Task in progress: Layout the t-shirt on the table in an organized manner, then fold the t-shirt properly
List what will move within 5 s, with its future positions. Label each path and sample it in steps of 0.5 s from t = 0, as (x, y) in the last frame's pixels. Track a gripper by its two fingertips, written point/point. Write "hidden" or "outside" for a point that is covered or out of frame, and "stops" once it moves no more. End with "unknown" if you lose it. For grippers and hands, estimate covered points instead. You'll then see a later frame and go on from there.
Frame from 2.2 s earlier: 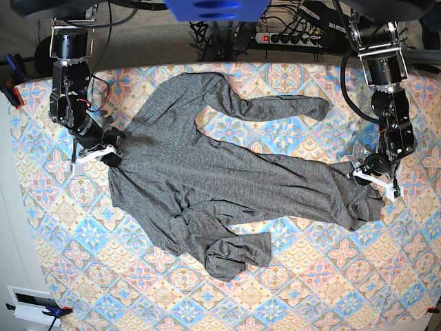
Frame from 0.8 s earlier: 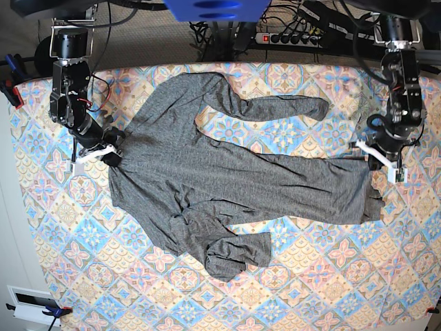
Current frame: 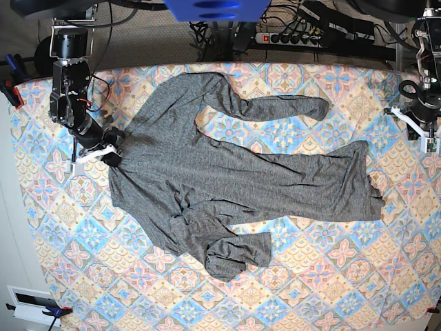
grey long-sleeved t-shirt: (222, 174) (222, 174) (222, 174) (225, 173) (235, 169) (236, 169) stops
robot's left gripper: (410, 134)/(410, 134) (385, 133)/(368, 133) (369, 150)/(352, 150) (377, 147)/(376, 147) (390, 132)/(389, 132) (392, 115)/(389, 115) (391, 128)/(374, 127) (411, 138)/(395, 141) (405, 145)/(390, 151) (386, 181)/(375, 192) (395, 178)/(388, 191)
robot's right gripper: (123, 151)/(123, 151) (123, 151)/(123, 151) (123, 151)/(123, 150) (125, 151)/(124, 151) (126, 151)/(125, 151) (127, 149)/(126, 149) (137, 142)/(132, 140) (143, 154)/(136, 154) (147, 153)/(140, 152) (225, 157)/(217, 160) (238, 122)/(231, 123)

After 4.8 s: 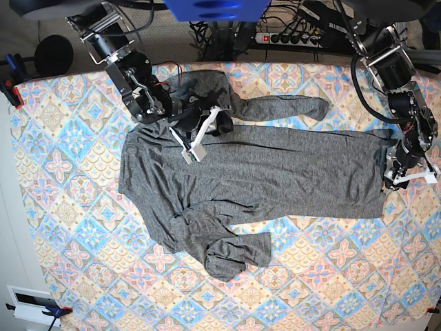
robot's left gripper: (394, 175)/(387, 188) (390, 184)/(383, 198) (387, 170)/(382, 185) (393, 169)/(389, 183) (393, 170)/(389, 184) (378, 192)/(372, 207) (376, 205)/(375, 207) (383, 228)/(383, 229) (359, 241)/(358, 243) (380, 235)/(369, 250) (388, 246)/(377, 261)
robot's right gripper: (232, 125)/(225, 127) (240, 120)/(233, 122) (239, 132)/(232, 135) (264, 144)/(256, 147) (264, 141)/(257, 144) (265, 141)/(258, 144) (265, 141)/(258, 144) (265, 141)/(258, 144) (265, 141)/(258, 144) (263, 140)/(256, 143) (303, 157)/(296, 162)

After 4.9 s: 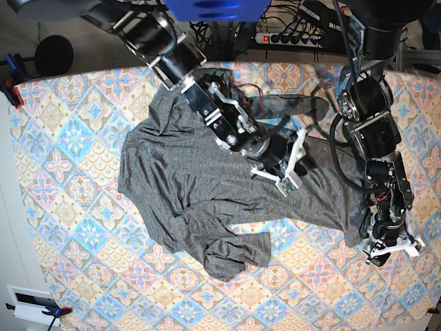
robot's left gripper: (385, 246)/(374, 261) (392, 242)/(381, 257) (375, 235)/(365, 251) (364, 208)/(355, 223) (369, 189)/(369, 191) (372, 167)/(371, 169) (372, 193)/(366, 207) (370, 188)/(361, 196) (382, 188)/(369, 199) (392, 179)/(379, 190) (399, 185)/(387, 198)
robot's right gripper: (305, 156)/(297, 162) (290, 153)/(287, 154) (291, 135)/(291, 135) stops

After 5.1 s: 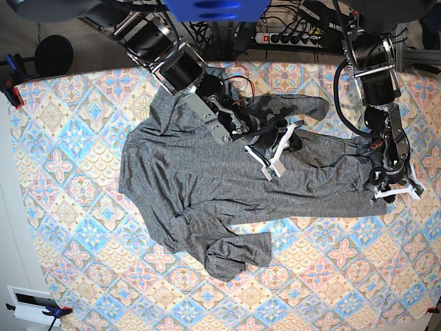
grey long-sleeved t-shirt: (238, 167) (238, 167) (238, 167) (238, 168) (242, 172) (248, 177) stops
robot's left gripper: (397, 186)/(386, 199) (395, 197)/(386, 211) (385, 192)/(376, 206) (382, 216)/(382, 216) (379, 258)/(378, 259) (394, 287)/(394, 288) (386, 267)/(379, 282) (380, 234)/(367, 251) (375, 178)/(360, 184) (369, 158)/(353, 161) (369, 157)/(353, 160)
robot's right gripper: (292, 133)/(292, 133) (292, 133)/(292, 133) (292, 133)/(292, 133) (292, 133)/(292, 133) (292, 133)/(292, 133) (293, 132)/(293, 132) (293, 132)/(293, 132) (276, 139)/(276, 139) (207, 164)/(207, 164) (131, 156)/(122, 149) (133, 146)/(125, 139)

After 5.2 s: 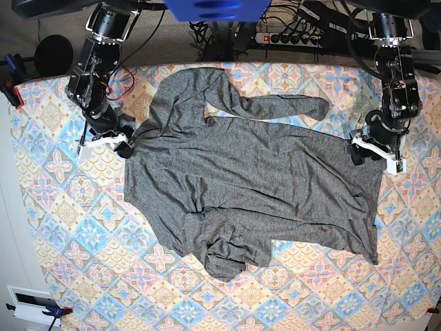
grey long-sleeved t-shirt: (245, 174) (245, 174) (244, 176) (233, 179) (231, 179) (231, 179) (231, 179) (231, 179) (231, 179) (231, 178) (234, 177)
robot's left gripper: (369, 157)/(353, 160) (369, 157)/(353, 160) (367, 153)/(352, 156) (365, 149)/(349, 152) (341, 131)/(324, 132) (327, 121)/(312, 120) (329, 113)/(315, 113) (306, 114)/(292, 112) (302, 105)/(301, 105) (323, 111)/(322, 111) (348, 104)/(347, 104)
robot's right gripper: (134, 148)/(126, 141) (147, 154)/(141, 147) (135, 165)/(134, 164) (105, 168)/(105, 167) (104, 169)/(102, 166) stops

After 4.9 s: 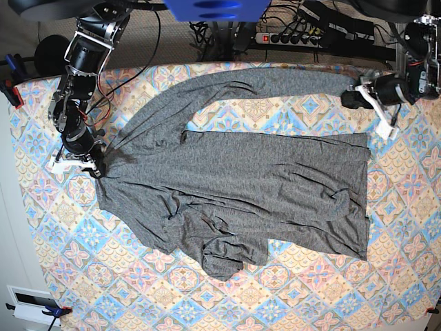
grey long-sleeved t-shirt: (233, 177) (235, 177) (235, 177) (235, 177) (235, 177) (235, 177) (234, 175) (235, 182) (237, 188) stops
robot's left gripper: (341, 100)/(340, 100) (349, 103)/(349, 103) (349, 99)/(348, 98) (348, 99)/(347, 99) (348, 100)/(348, 99) (349, 100)/(348, 100) (367, 111)/(367, 111) (373, 129)/(372, 129) (379, 150)/(378, 150) (388, 158)/(388, 158) (388, 152)/(388, 153)
robot's right gripper: (103, 169)/(102, 166) (107, 174)/(102, 164) (85, 147)/(78, 135) (135, 135)/(124, 127) (156, 117)/(145, 112) (151, 107)/(151, 107) (148, 95)/(148, 95) (149, 104)/(149, 104) (156, 152)/(156, 152) (160, 167)/(160, 167) (180, 161)/(180, 161)

